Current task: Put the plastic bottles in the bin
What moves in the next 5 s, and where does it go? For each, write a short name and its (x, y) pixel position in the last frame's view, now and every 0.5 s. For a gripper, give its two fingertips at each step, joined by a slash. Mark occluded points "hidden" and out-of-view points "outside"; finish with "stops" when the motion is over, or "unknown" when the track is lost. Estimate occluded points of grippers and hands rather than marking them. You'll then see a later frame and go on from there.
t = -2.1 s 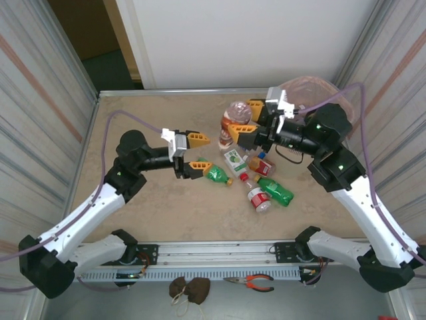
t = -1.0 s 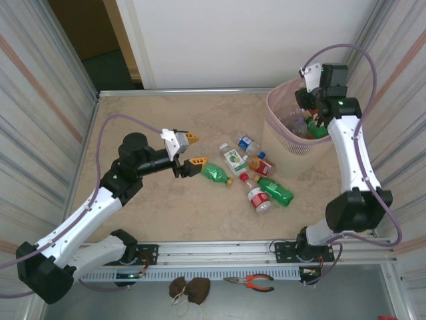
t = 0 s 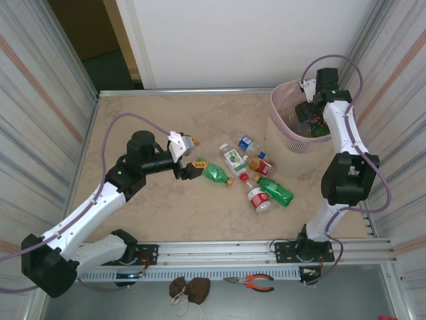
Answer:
green bottle with yellow cap: (214, 173) (214, 173) (214, 173) (214, 173) (214, 174) (216, 162) (219, 149) (221, 135) (231, 128) (233, 119) (244, 115)
robot's left gripper: (200, 145)/(207, 164) (200, 142)/(208, 160) (211, 140)/(212, 159) (212, 157)/(206, 174) (212, 166)/(205, 181) (211, 168)/(206, 180) (212, 156)/(211, 170) (218, 135)/(222, 149) (231, 127)/(236, 141) (232, 123)/(238, 137) (232, 123)/(238, 136)
robot's right gripper: (303, 114)/(322, 106) (303, 106)/(326, 99) (307, 95)/(334, 89) (307, 98)/(334, 92) (305, 103)/(332, 98) (304, 105)/(331, 99) (288, 111)/(313, 104) (256, 123)/(273, 110) (242, 121)/(256, 112) (226, 125)/(237, 118) (227, 124)/(235, 119)

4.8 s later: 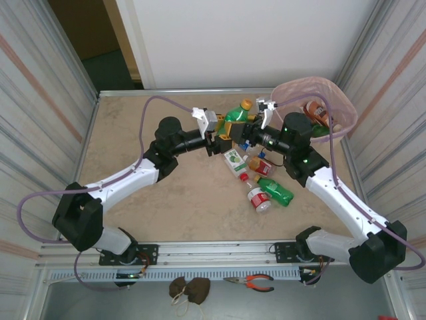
green bottle with yellow cap: (234, 119) (261, 109) (287, 99) (302, 106) (298, 118) (294, 123) stops
robot's left gripper: (232, 123)/(238, 136) (231, 121)/(239, 137) (226, 123)/(234, 140) (224, 126)/(232, 141) (221, 126)/(230, 140) (219, 127)/(228, 139) (212, 127)/(222, 132) (209, 136)/(223, 133) (212, 148)/(226, 141) (219, 148)/(231, 141) (219, 152)/(227, 145)
robot's right gripper: (226, 124)/(235, 119) (229, 121)/(237, 117) (272, 94)/(284, 93) (297, 104)/(312, 105) (288, 121)/(302, 120) (281, 128)/(295, 128) (287, 118)/(305, 118) (295, 110)/(315, 109) (300, 108)/(320, 107) (303, 109)/(324, 109) (303, 110)/(324, 110)

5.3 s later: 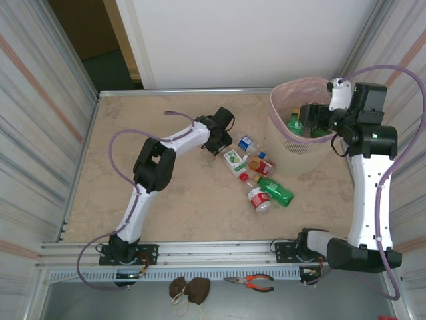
clear bottle with green-white label: (233, 160) (215, 149) (212, 131) (219, 133) (226, 143) (226, 147) (236, 135) (269, 109) (309, 99) (315, 118) (311, 122)
robot's left gripper: (219, 151)/(226, 146) (201, 136)/(208, 131) (195, 108)/(202, 106) (217, 100)/(219, 109) (229, 125)/(226, 140) (229, 128)/(226, 142) (226, 117)/(224, 143) (212, 109)/(217, 134) (215, 115)/(225, 131) (213, 123)/(227, 130) (212, 131)/(226, 132)
robot's right gripper: (304, 110)/(324, 110) (300, 109)/(320, 107) (277, 112)/(290, 105) (247, 136)/(254, 113) (230, 155)/(231, 125) (227, 158)/(226, 136) (228, 150)/(230, 130) (271, 103)/(284, 92) (302, 97)/(318, 95) (307, 117)/(323, 114) (304, 125)/(319, 121)

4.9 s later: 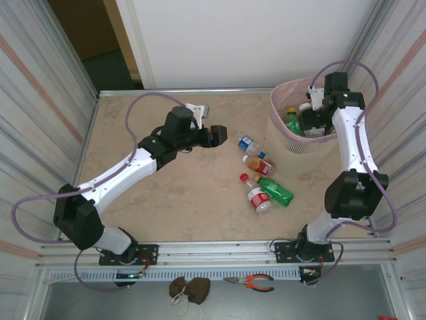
red-label bottle with red cap: (256, 194) (256, 194) (256, 194) (257, 194) (256, 193) (253, 189) (251, 186) (235, 167) (229, 148) (228, 147) (227, 139)
green bottle with yellow cap: (275, 191) (275, 191) (275, 191) (275, 191) (275, 191) (275, 191) (275, 191) (271, 195) (264, 205) (260, 210) (265, 204)
robot's left gripper: (212, 132)/(227, 133) (215, 142)/(231, 139) (223, 155)/(238, 150) (234, 177)/(246, 171) (241, 183)/(249, 177) (244, 182)/(249, 178) (239, 168)/(245, 164) (226, 139)/(231, 139) (225, 122)/(228, 127) (226, 122)/(227, 129) (221, 118)/(224, 131)
robot's right gripper: (304, 125)/(319, 122) (302, 124)/(322, 120) (304, 117)/(327, 113) (307, 113)/(333, 108) (307, 115)/(333, 110) (307, 115)/(333, 110) (305, 117)/(331, 111) (282, 124)/(302, 115) (243, 147)/(253, 127) (222, 159)/(227, 139) (219, 153)/(223, 138)

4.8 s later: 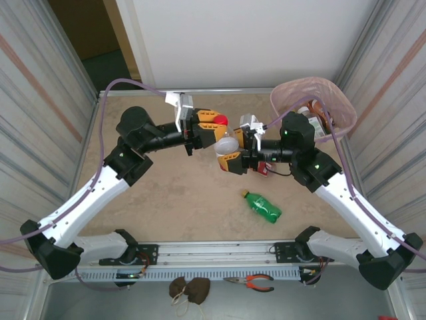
red-label bottle with red cap: (226, 145) (228, 131) (261, 101) (287, 108) (314, 116) (329, 121) (326, 122) (325, 121) hidden (325, 119) (325, 119)
green bottle with yellow cap: (262, 207) (268, 199) (269, 198) (266, 202) (263, 206) (262, 207) (265, 203) (262, 207) (263, 206) (264, 205) (261, 208)
robot's left gripper: (224, 121)/(225, 128) (211, 115)/(216, 134) (203, 117)/(212, 136) (206, 119)/(215, 137) (214, 127)/(223, 142) (219, 131)/(227, 144) (217, 129)/(225, 141) (217, 130)/(225, 142) (215, 129)/(222, 141) (202, 129)/(212, 138) (188, 132)/(199, 139)
robot's right gripper: (220, 157)/(223, 141) (220, 144)/(226, 129) (251, 109)/(261, 101) (296, 84)/(309, 83) (319, 105)/(335, 101) (324, 119)/(338, 112) (321, 124)/(342, 114) (311, 126)/(335, 118) (293, 124)/(316, 116) (264, 153)/(281, 142) (248, 184)/(263, 172)

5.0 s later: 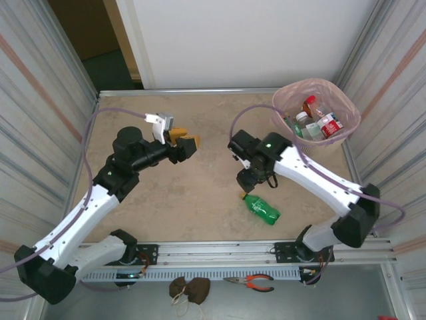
green bottle with yellow cap: (261, 208) (264, 205) (263, 207) (262, 210) (254, 197) (248, 167) (259, 120) (283, 96) (296, 99) (300, 102) (300, 103)
robot's left gripper: (188, 132)/(199, 139) (179, 135)/(191, 142) stops
robot's right gripper: (248, 184)/(262, 172) (241, 199)/(253, 188) (242, 203)/(250, 194) (244, 201)/(249, 196) (239, 189)/(245, 185) (237, 147)/(244, 147) (267, 87)/(273, 89) (306, 70)/(312, 74) (316, 84)/(322, 88) (316, 88)/(324, 94) (317, 91)/(332, 98)

